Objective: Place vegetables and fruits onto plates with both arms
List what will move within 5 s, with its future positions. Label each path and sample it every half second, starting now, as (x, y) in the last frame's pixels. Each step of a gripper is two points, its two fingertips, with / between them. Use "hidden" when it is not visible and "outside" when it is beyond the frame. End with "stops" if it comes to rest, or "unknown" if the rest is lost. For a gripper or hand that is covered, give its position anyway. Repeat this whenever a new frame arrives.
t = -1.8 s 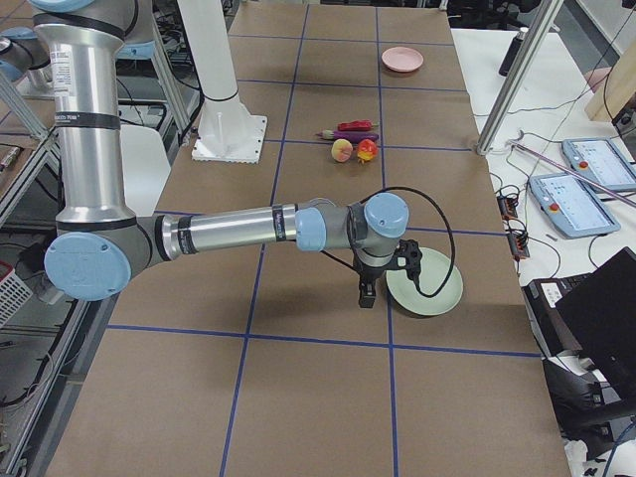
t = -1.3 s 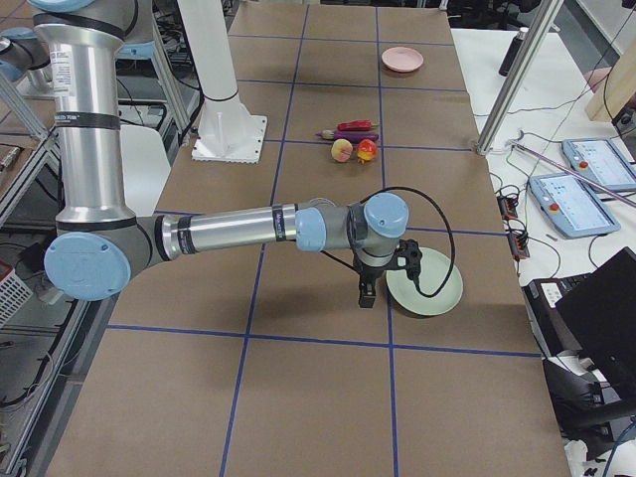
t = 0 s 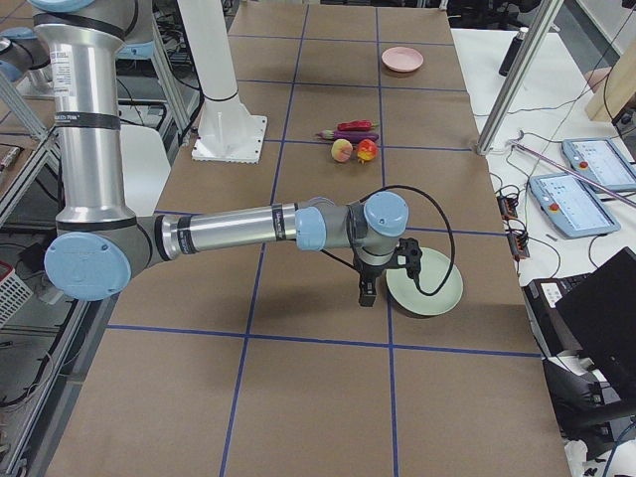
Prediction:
robot's left gripper: outside/(344, 5) outside/(344, 5) outside/(343, 5) (344, 2)/(343, 8) (345, 8)/(344, 14) stops
robot's right gripper: (362, 268)/(363, 300) (361, 266)/(363, 298) (360, 253)/(364, 284) (363, 215)/(364, 244) (368, 164)/(362, 188) (356, 139)/(347, 159) (354, 138)/(340, 156) stops

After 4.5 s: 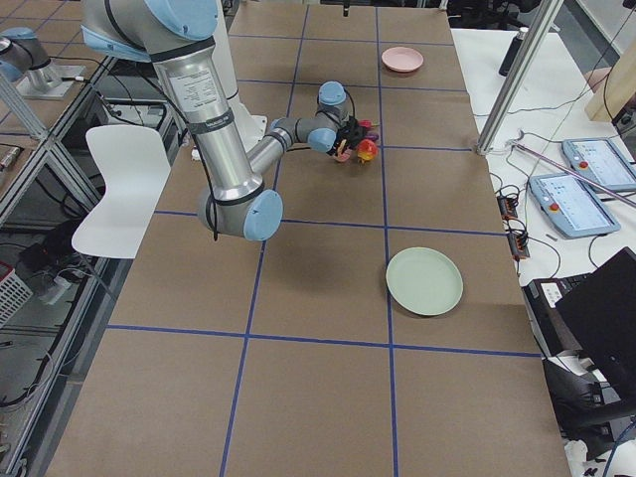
peach: (342, 150) (342, 150) (351, 148) (360, 147) (385, 174) (419, 216) (415, 252) (409, 289) stops
red chili pepper: (356, 125) (356, 125) hidden hidden hidden (356, 125) (356, 125) (356, 125) (361, 116) (366, 106) (373, 88)
robot's left gripper: (345, 12)/(345, 18) (345, 12)/(345, 18) (345, 12)/(345, 18) (350, 21)/(351, 27) (351, 53)/(354, 60) (348, 89)/(352, 99) (349, 108)/(352, 120) (350, 114)/(353, 127) (351, 121)/(354, 133) (355, 124)/(356, 128) (369, 88)/(370, 91)
robot's right gripper: (351, 138)/(336, 154) (351, 141)/(336, 157) (351, 142)/(337, 156) (360, 137)/(347, 151) (392, 153)/(380, 169) (422, 204)/(414, 224) (426, 257)/(424, 279) (420, 273)/(419, 299) (415, 266)/(414, 292) (412, 243)/(409, 270) (396, 192)/(387, 215)

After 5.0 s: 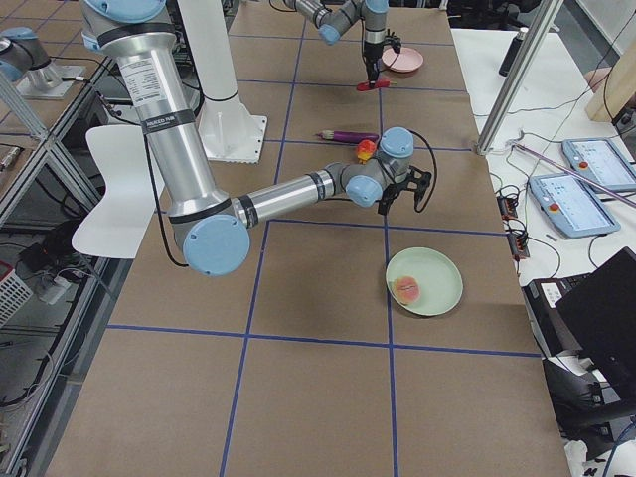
red-yellow pomegranate: (367, 151) (367, 151) (367, 151) (367, 151) (367, 151) (367, 151) (367, 151) (367, 151) (371, 150) (378, 149) (390, 160)
red chili pepper: (374, 85) (391, 61) (399, 54) (403, 55) (407, 57) stops
robot's left gripper: (370, 85)/(371, 89) (386, 57)/(388, 60) (398, 49)/(400, 52) (404, 43)/(407, 47) (404, 37)/(412, 48) (404, 38)/(412, 49) (404, 38)/(412, 49) (405, 38)/(413, 49) (406, 39)/(414, 49) (404, 50)/(414, 59) (385, 76)/(394, 85)
robot's right gripper: (394, 189)/(385, 212) (373, 157)/(361, 176) (368, 144)/(355, 162) (368, 136)/(355, 154) (368, 137)/(354, 153) (369, 137)/(354, 152) (369, 138)/(354, 152) (370, 137)/(356, 152) (370, 140)/(356, 155) (373, 141)/(361, 153) (394, 143)/(381, 156)

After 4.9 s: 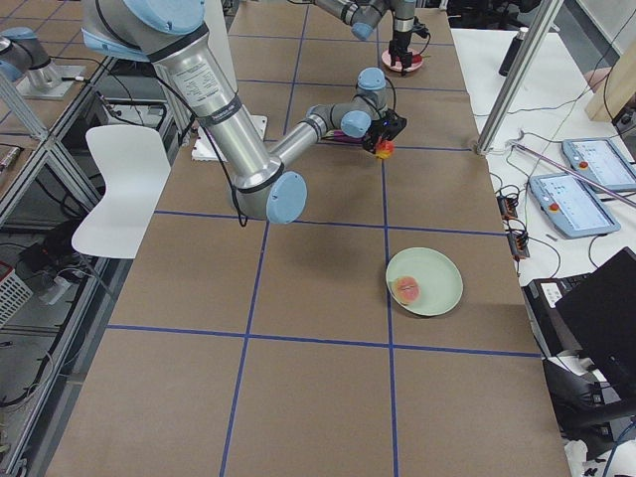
red-yellow pomegranate: (384, 148) (408, 193) (432, 238) (450, 272) (446, 282) (438, 282) stops
purple eggplant: (350, 136) (350, 136) (350, 136) (350, 136) (350, 136) (353, 132) (365, 116) (377, 101) (385, 85) (393, 69) (398, 58)
robot's left gripper: (392, 68)/(402, 76) (370, 95)/(377, 104) (356, 113)/(361, 123) (351, 124)/(354, 135) (351, 128)/(352, 140) (347, 132)/(346, 142) (347, 136)/(346, 141) (372, 104)/(373, 109) (391, 68)/(394, 73) (394, 56)/(397, 61) (393, 55)/(396, 62)
robot's right gripper: (387, 140)/(374, 153) (418, 169)/(408, 184) (445, 230)/(437, 247) (446, 263)/(438, 281) (444, 263)/(437, 285) (443, 247)/(436, 269) (439, 227)/(430, 250) (410, 216)/(401, 240) (386, 207)/(381, 233) (382, 205)/(378, 232) (381, 204)/(376, 231)

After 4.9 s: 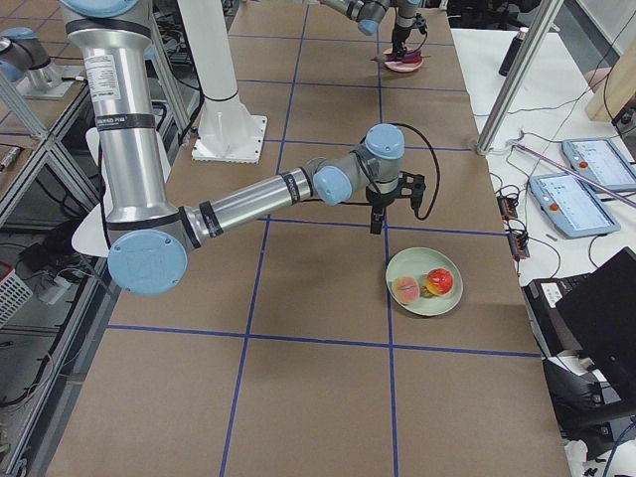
robot's left gripper: (393, 56)/(395, 61) (395, 46)/(401, 57) (387, 19)/(390, 28) outside/(375, 4) outside outside outside outside outside stops
robot's right gripper: (381, 205)/(376, 231) (380, 204)/(376, 231) (383, 208)/(379, 235) (376, 235)/(374, 265) (361, 256)/(361, 288) (362, 257)/(362, 289) (361, 258)/(361, 290) stops

